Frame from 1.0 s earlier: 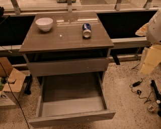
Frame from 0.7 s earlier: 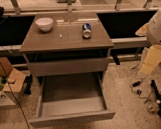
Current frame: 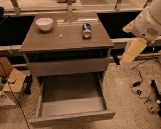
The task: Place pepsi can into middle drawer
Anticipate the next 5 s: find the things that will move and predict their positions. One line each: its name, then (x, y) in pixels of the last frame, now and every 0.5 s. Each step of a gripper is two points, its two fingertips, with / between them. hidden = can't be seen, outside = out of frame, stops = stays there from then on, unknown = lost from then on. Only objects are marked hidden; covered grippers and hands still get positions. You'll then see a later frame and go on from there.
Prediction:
blue Pepsi can: (87, 30) (87, 30) (87, 30) (87, 30) (87, 30) (87, 30) (87, 30) (87, 31) (86, 31) (83, 30) (81, 28)
robot gripper with yellow fingers: (122, 64)/(123, 59) (117, 58)/(118, 53) (112, 52)/(113, 47) (103, 49)/(104, 44) (96, 46)/(97, 41) (91, 42)/(92, 37) (85, 38)/(86, 34) (82, 37)/(83, 33) (80, 36)/(81, 32) (81, 35)/(83, 30) (81, 33)/(83, 27)

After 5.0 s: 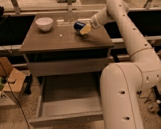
blue Pepsi can: (81, 28) (80, 27) (79, 30) (79, 47) (79, 64) (79, 76) (77, 80) (75, 87) (74, 94) (75, 101) (76, 103)
robot gripper with yellow fingers: (81, 33)/(83, 27) (82, 32)/(83, 25) (82, 36)/(83, 27) (82, 53)/(82, 44) (82, 70)/(82, 61) (82, 82)/(82, 73) (81, 85)/(81, 77) (79, 91)/(79, 84) (78, 99)/(78, 91) (77, 105)/(78, 98) (78, 107)/(78, 101)

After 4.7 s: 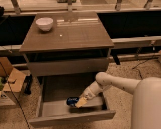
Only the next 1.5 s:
blue Pepsi can: (75, 102) (76, 104) stops
robot gripper with yellow fingers: (77, 106)/(77, 100) (78, 108)/(79, 102) (78, 109)/(78, 103) (77, 110)/(78, 104)

